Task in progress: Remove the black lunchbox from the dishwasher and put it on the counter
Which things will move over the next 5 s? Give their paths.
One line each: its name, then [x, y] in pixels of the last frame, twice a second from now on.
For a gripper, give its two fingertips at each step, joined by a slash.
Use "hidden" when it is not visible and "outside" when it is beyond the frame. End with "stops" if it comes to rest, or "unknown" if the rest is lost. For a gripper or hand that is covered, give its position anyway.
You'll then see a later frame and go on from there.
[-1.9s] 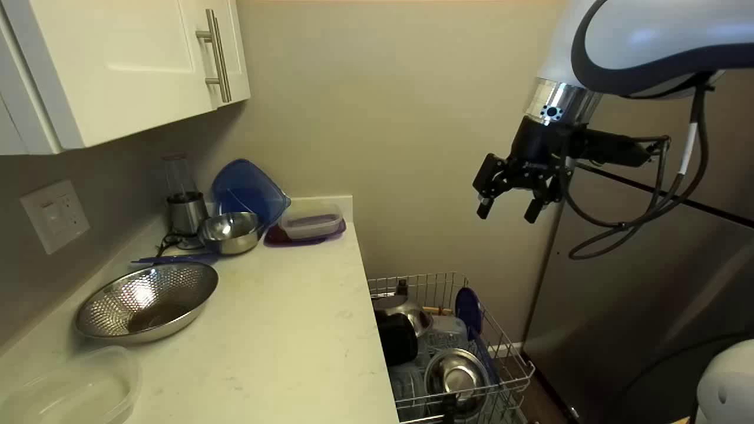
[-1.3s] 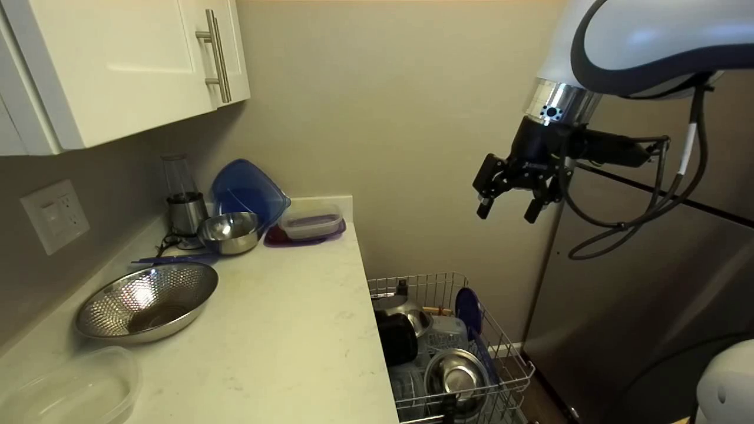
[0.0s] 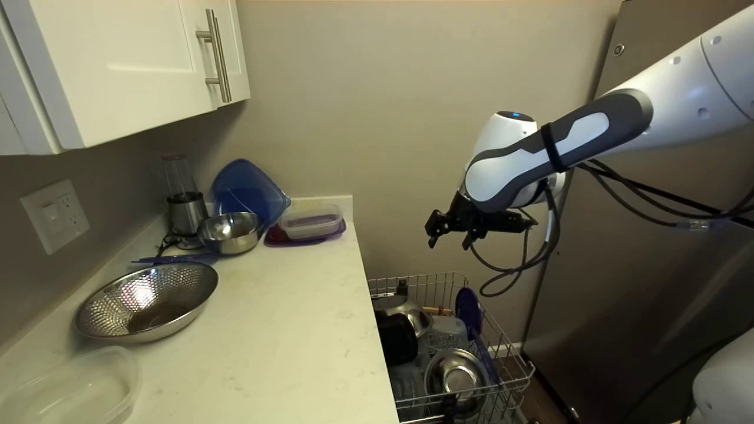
gripper: [463, 248]/[432, 246] [465, 254]/[435, 252] [464, 255]/[434, 253] [459, 269]/[429, 264] [438, 286]/[410, 281] [415, 295]/[390, 291] [409, 312]/[386, 310] [410, 320]/[389, 322] [411, 320]/[392, 328] [412, 310]/[395, 319] [414, 308]/[398, 317]

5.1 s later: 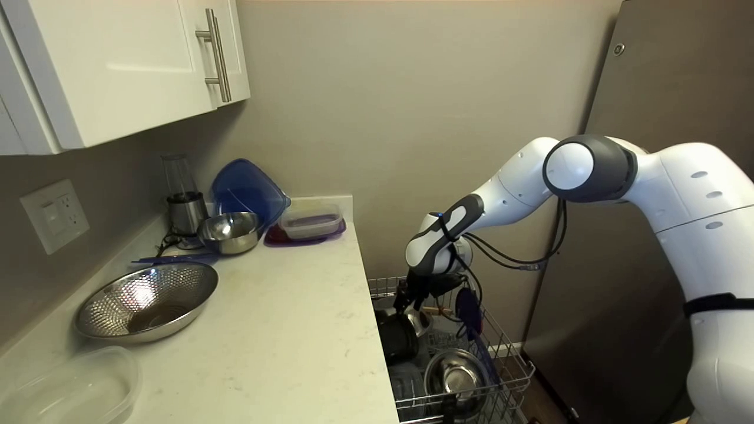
black lunchbox: [391, 337] [391, 338] [391, 338] [391, 338] [391, 338] [392, 336] [395, 329] [397, 323] [403, 312] [394, 285] [394, 237]
gripper: [416, 310]/[399, 318] [417, 314]/[399, 319] [404, 312]/[386, 314] [404, 315]/[386, 316] [399, 321]/[382, 322] [399, 323]/[387, 324] [393, 326]/[387, 327] [401, 322]/[400, 322] [412, 306]/[412, 306] [401, 283]/[401, 283] [393, 241]/[393, 241]

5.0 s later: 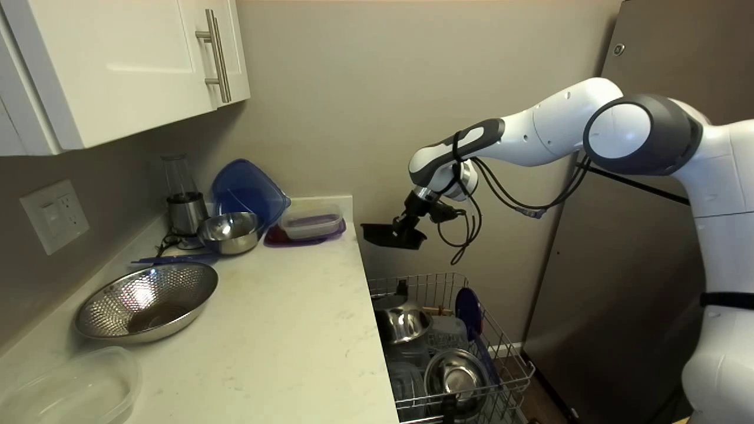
black lunchbox: [394, 237] [362, 237] [331, 238] [310, 258] [299, 269] stops
gripper: [393, 241]/[393, 241] [377, 230]/[376, 231] [342, 236]/[342, 237] [328, 266]/[328, 267] [321, 279]/[321, 279] [306, 275]/[306, 275] [309, 270]/[307, 277] [314, 260]/[310, 274] [337, 235]/[330, 246] [373, 225]/[361, 228] [380, 225]/[367, 228]

